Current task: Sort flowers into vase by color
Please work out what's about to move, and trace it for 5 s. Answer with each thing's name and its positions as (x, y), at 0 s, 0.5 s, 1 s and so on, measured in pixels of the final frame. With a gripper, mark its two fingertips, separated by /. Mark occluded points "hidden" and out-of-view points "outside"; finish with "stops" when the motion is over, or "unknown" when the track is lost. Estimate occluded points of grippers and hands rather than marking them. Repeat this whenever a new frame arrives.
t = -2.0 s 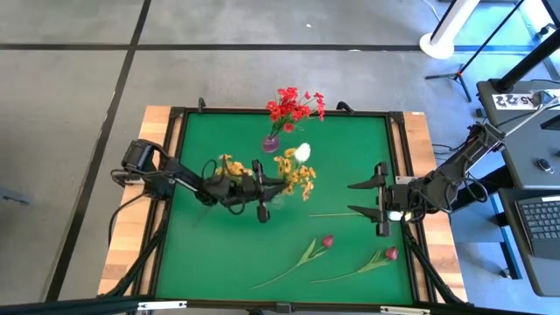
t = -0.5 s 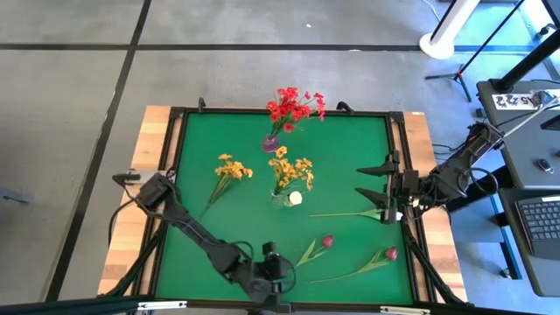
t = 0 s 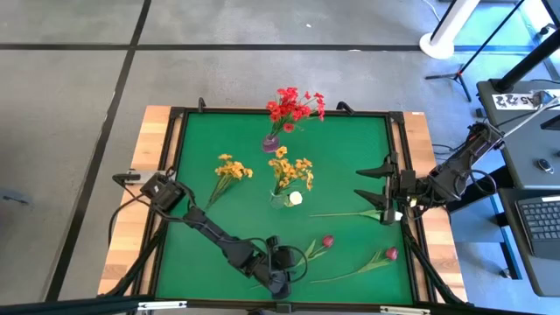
dark red tulip: (304, 258) (303, 247) (303, 247) (286, 211) (270, 176) (253, 140) (263, 112) (285, 105) (290, 105) stops
robot's left gripper: (293, 259)/(295, 271) (286, 251)/(286, 252) (287, 254)/(287, 254) (253, 239)/(253, 239) (296, 211)/(296, 211) (255, 154)/(255, 154) (263, 125)/(263, 125) (283, 118)/(283, 118) stops
robot's right gripper: (355, 191)/(357, 173) (354, 189)/(357, 171) (362, 181)/(364, 164) (364, 181)/(366, 163) (360, 189)/(362, 172) (359, 193)/(359, 176) (355, 191)/(357, 174) (354, 187)/(358, 171) stops

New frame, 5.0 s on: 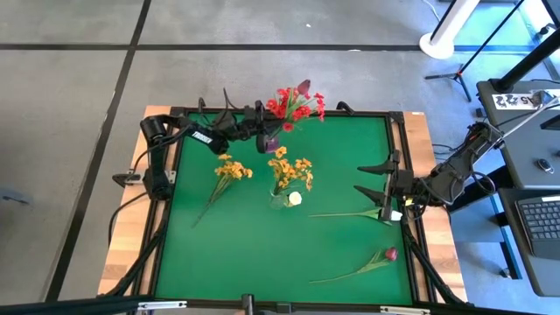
dark red tulip: (291, 106) (286, 115) (287, 120) stops
robot's left gripper: (286, 120)/(286, 120) (280, 128)/(280, 128) (281, 131)/(281, 134) (281, 132)/(281, 137) (274, 136)/(275, 142) (256, 134)/(256, 141) (247, 189)/(245, 200) (298, 247)/(297, 257) (279, 241)/(279, 252) (245, 213)/(244, 224) (238, 207)/(237, 217)
robot's right gripper: (355, 186)/(358, 169) (355, 187)/(358, 170) (355, 187)/(358, 170) (354, 187)/(358, 170) (354, 187)/(358, 170) (354, 187)/(358, 170) (358, 184)/(361, 167) (367, 175)/(370, 158) (369, 193)/(369, 178) (380, 212)/(381, 198) (373, 220)/(375, 207)

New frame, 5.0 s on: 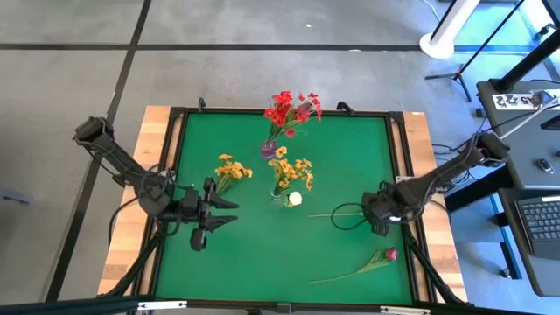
white tulip: (367, 214) (368, 208) (369, 191) (360, 179) (335, 171) (310, 155) (305, 155) (301, 156) (302, 154) (300, 139) (295, 138)
robot's left gripper: (238, 207)/(237, 217) (238, 206)/(237, 216) (235, 195)/(234, 205) (241, 170)/(243, 180) (258, 153)/(261, 164) (269, 146)/(271, 155) (287, 146)/(287, 154) (298, 152)/(299, 158) (298, 151)/(299, 153) (298, 143)/(298, 143) (275, 137)/(275, 137)
robot's right gripper: (373, 220)/(375, 207) (378, 213)/(379, 210) (379, 197)/(379, 197) (362, 183)/(362, 183) (346, 173)/(346, 173) (333, 147)/(333, 147) (321, 145)/(321, 145) (319, 146)/(319, 146) (319, 146)/(319, 146) (326, 156)/(330, 147) (352, 165)/(359, 145)

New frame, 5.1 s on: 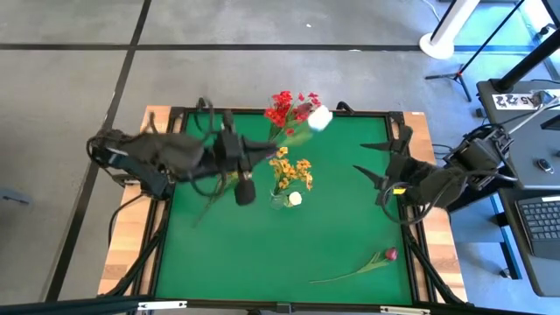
white tulip: (294, 138) (286, 154) (281, 167) (287, 171) (292, 174) (296, 178) (299, 181) stops
yellow flower bunch: (226, 179) (226, 179) (226, 179) (226, 179) (226, 179) (226, 179) (226, 179) (226, 179) (226, 179) (226, 177) (228, 161)
robot's left gripper: (277, 146)/(277, 146) (259, 179)/(259, 179) (278, 173)/(278, 173) (286, 171)/(286, 171) (271, 173)/(276, 180) (241, 179)/(252, 188) (262, 209)/(267, 221) (220, 196)/(228, 204) (209, 194)/(218, 201) (210, 196)/(214, 199) (232, 178)/(233, 178)
robot's right gripper: (354, 165)/(360, 146) (356, 179)/(359, 161) (357, 179)/(360, 161) (357, 180)/(360, 162) (357, 180)/(360, 162) (357, 180)/(360, 162) (357, 181)/(360, 163) (357, 184)/(359, 167) stops

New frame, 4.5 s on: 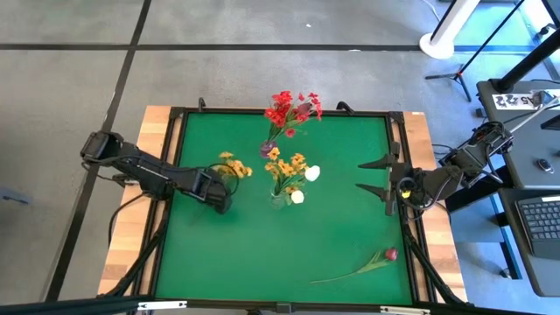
yellow flower bunch: (226, 177) (228, 161) (234, 151) (255, 163) (277, 175) (279, 175) (281, 175) (279, 182) stops
robot's left gripper: (210, 196)/(214, 199) (232, 178)/(233, 178) (242, 180)/(243, 181) (270, 211)/(270, 212) (281, 184)/(281, 185) (281, 182)/(282, 183) (280, 184)/(281, 187) (277, 192)/(278, 196) (274, 193)/(278, 205) (248, 202)/(253, 215) (238, 223)/(242, 235)
robot's right gripper: (357, 185)/(359, 167) (357, 185)/(359, 167) (357, 185)/(359, 167) (357, 185)/(359, 167) (357, 185)/(359, 168) (357, 185)/(359, 167) (357, 184)/(359, 167) (357, 184)/(359, 167) (357, 185)/(359, 168) (364, 214)/(359, 198) (367, 257)/(362, 243)

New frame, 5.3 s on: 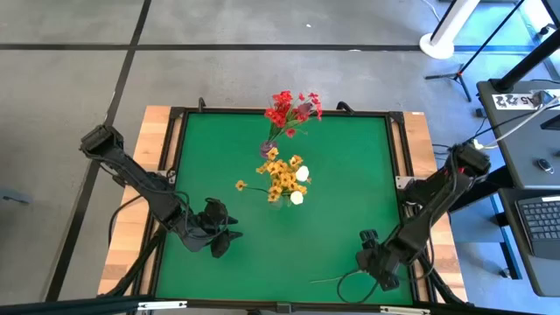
dark red tulip: (366, 266) (366, 264) (351, 242) (336, 220) (322, 186) (308, 144) (292, 147) (285, 145) (283, 147) stops
robot's left gripper: (238, 223)/(242, 234) (240, 224)/(244, 235) (253, 235)/(255, 245) (255, 238)/(251, 250) (263, 179)/(262, 188) (281, 162)/(280, 167) (277, 139)/(275, 145) (276, 147)/(276, 154) (276, 147)/(276, 154) (276, 145)/(277, 153) (275, 151)/(276, 156)
robot's right gripper: (370, 275)/(364, 261) (371, 264)/(369, 257) (369, 230)/(369, 229) (340, 226)/(340, 225) (324, 174)/(324, 174) (316, 136)/(315, 136) (301, 142)/(301, 141) (294, 136)/(293, 136) (291, 140)/(291, 140) stops

